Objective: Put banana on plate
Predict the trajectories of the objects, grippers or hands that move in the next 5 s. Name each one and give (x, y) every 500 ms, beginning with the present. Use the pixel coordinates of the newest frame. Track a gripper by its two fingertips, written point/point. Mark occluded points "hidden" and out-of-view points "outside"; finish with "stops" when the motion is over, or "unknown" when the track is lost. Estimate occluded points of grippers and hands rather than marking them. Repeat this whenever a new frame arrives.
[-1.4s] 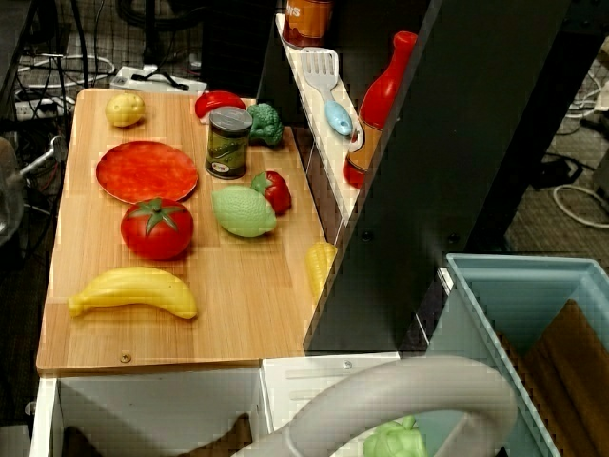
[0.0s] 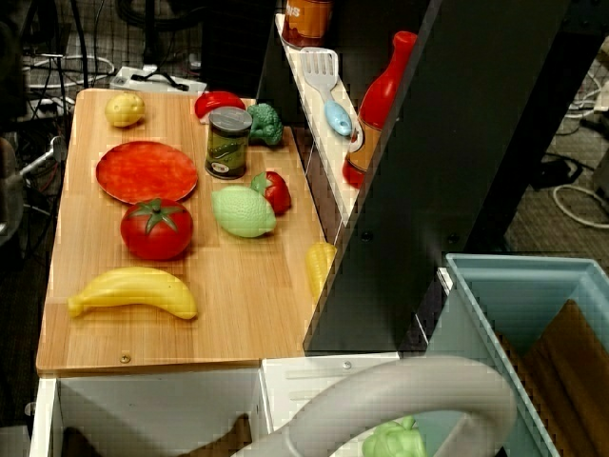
yellow banana: (134, 290) (134, 290) (134, 290) (134, 290) (134, 290) (132, 293) (129, 296) (105, 222) (80, 149) (99, 149) (157, 118)
black robot gripper: outside (98, 266)/(103, 225) (127, 296)/(129, 253) (124, 300)/(127, 257) (121, 308)/(125, 264) (116, 318)/(120, 275) (108, 325)/(112, 287) (81, 247)/(87, 213) (55, 169)/(61, 140) (79, 170)/(84, 141) (143, 136)/(146, 111)

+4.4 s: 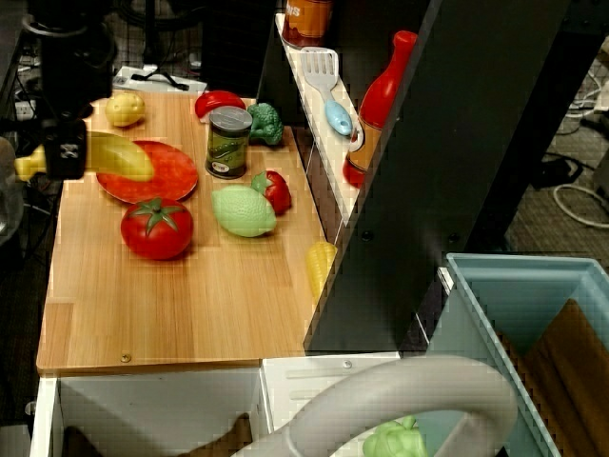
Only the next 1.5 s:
yellow banana: (88, 155) (145, 124) (162, 112) (147, 145)
green-labelled tin can: (228, 143) (228, 143) (239, 136) (238, 138)
black robot gripper: (66, 177)/(71, 147) (130, 143)/(133, 117) (148, 131)/(151, 108) (134, 160)/(138, 136)

